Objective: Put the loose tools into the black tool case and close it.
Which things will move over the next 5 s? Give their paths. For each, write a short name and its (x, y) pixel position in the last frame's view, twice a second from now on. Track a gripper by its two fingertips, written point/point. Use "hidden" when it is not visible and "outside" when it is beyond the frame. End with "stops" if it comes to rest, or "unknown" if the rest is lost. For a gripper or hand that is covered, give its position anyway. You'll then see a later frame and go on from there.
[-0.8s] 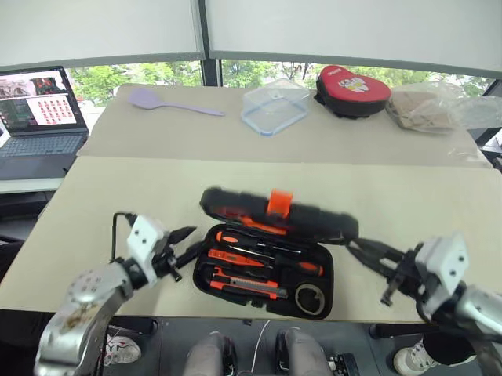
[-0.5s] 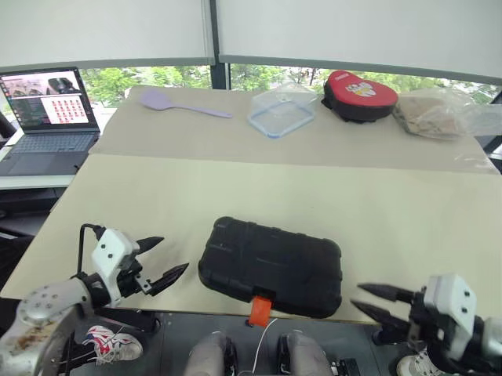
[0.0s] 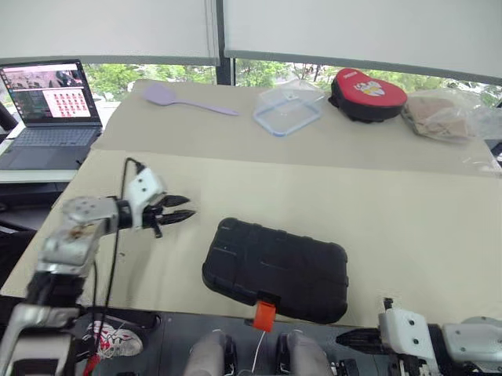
black tool case with orange latch: (275, 271) (264, 248) (265, 241) (267, 235) (268, 235) (268, 235) (269, 236) (269, 237) (265, 235) (258, 230) (257, 229)
left gripper: (191, 200)/(196, 211) (224, 212)/(225, 215) (249, 221)/(249, 224) (274, 230)/(272, 233) (278, 229)/(277, 233) (281, 230)/(279, 233) (282, 231)/(280, 234) (283, 232)/(281, 235) (279, 227)/(278, 230) (277, 219)/(276, 222) (272, 225)/(270, 228)
right gripper: (336, 338)/(336, 341) (321, 272)/(320, 275) (308, 271)/(308, 274) (296, 269)/(296, 273) (288, 268)/(287, 272) (285, 272)/(284, 275) (288, 274)/(287, 277) (290, 277)/(289, 280) (303, 258)/(302, 261) (309, 235)/(308, 238) (306, 241)/(295, 253)

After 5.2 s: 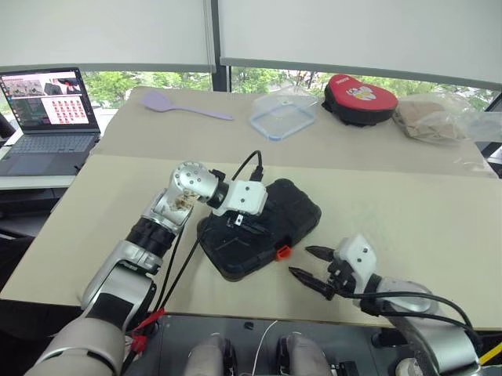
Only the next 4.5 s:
left gripper: (268, 231)/(266, 233) (269, 229)/(266, 232) (270, 226)/(268, 230) (271, 226)/(269, 229) (273, 226)/(270, 229) (274, 225)/(272, 228) stops
right gripper: (305, 248)/(288, 268) (295, 247)/(275, 269) (289, 245)/(273, 261) (287, 247)/(274, 258) (290, 250)/(278, 260) (293, 248)/(276, 266) (302, 263)/(294, 271) (280, 258)/(278, 261) (285, 254)/(283, 257) (283, 243)/(281, 246)

